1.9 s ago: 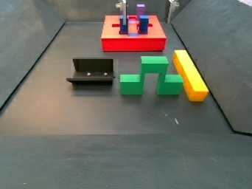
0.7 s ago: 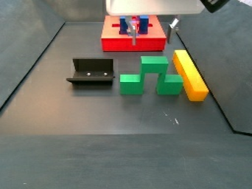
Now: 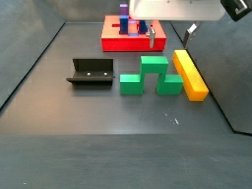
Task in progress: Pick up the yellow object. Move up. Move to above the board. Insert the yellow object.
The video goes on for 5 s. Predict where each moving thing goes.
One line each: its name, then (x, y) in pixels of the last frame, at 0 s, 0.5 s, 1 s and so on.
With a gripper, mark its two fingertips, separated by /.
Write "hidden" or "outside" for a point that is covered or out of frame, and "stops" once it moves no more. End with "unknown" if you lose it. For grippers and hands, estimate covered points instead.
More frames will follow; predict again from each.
gripper: (151, 46)/(182, 46) (165, 54)/(194, 55) (171, 57)/(199, 59) (171, 60)/(198, 61) (170, 65)/(197, 66) (171, 69)/(197, 70) (171, 72)/(197, 73) (171, 74)/(197, 74) (179, 74)/(191, 74) stops

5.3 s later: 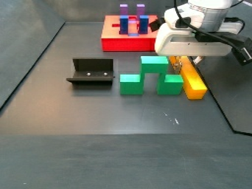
yellow rectangular bar: (188, 73) (198, 49) (211, 19) hidden hidden hidden hidden hidden hidden (131, 1) (132, 5)
gripper: (177, 73)/(188, 72) (181, 62)/(193, 62) (194, 20)/(209, 21) outside outside outside outside outside outside outside (126, 6)/(136, 7)

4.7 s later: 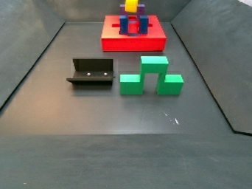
yellow rectangular bar: (132, 4) (132, 7) (134, 9) (134, 10) (133, 13) (133, 17) (132, 21) (133, 23) (133, 22) (133, 19) (132, 20)
gripper: outside/(135, 1) (126, 8)/(136, 9) (127, 9)/(136, 10) (127, 10)/(137, 11) (126, 13)/(136, 14) (127, 19)/(136, 20) (127, 22)/(136, 22) (127, 25)/(136, 25) (127, 25)/(136, 25) (126, 22)/(135, 22) (126, 22)/(135, 22)

